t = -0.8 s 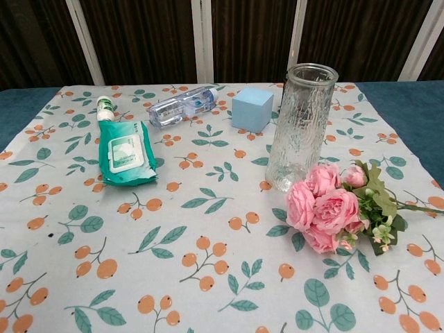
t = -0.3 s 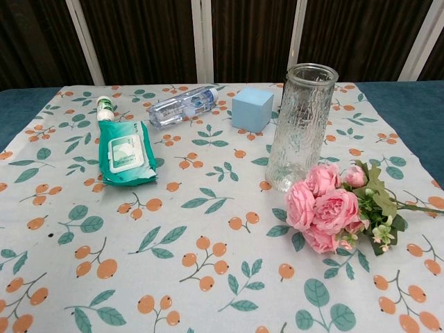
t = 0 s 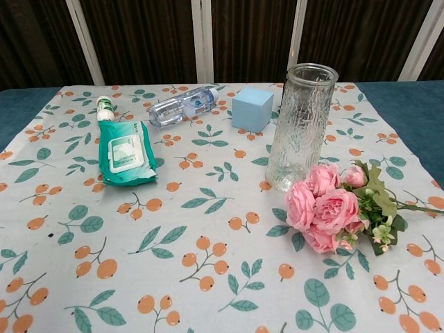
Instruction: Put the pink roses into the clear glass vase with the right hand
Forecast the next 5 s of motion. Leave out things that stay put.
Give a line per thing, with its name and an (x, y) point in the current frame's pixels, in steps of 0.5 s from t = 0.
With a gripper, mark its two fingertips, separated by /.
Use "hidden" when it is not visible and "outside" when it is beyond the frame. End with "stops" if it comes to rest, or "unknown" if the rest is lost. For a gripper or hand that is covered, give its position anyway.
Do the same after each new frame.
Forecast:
pink rose bouquet: (349, 207) (349, 207) (349, 207) (349, 207) (350, 209) (358, 202) (388, 125) hidden (422, 7) (348, 12) (347, 14)
orange-tipped gripper: outside outside outside (357, 143)/(401, 228) (331, 161)/(362, 229) (335, 167)/(351, 211) (345, 160)/(356, 189) outside outside outside outside

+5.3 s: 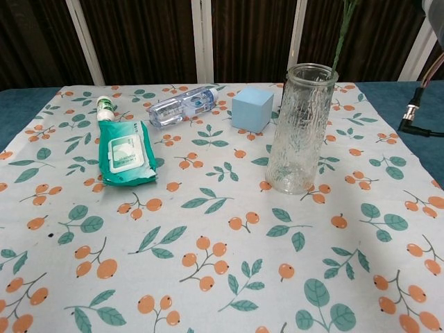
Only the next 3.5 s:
pink rose bouquet: (347, 15) (352, 12) (350, 23) (339, 34) (327, 37) (330, 41) stops
orange-tipped gripper: outside outside outside (355, 0)/(359, 5) (335, 3)/(337, 12) (338, 11)/(337, 32) (369, 14)/(366, 54) (411, 22)/(407, 67)

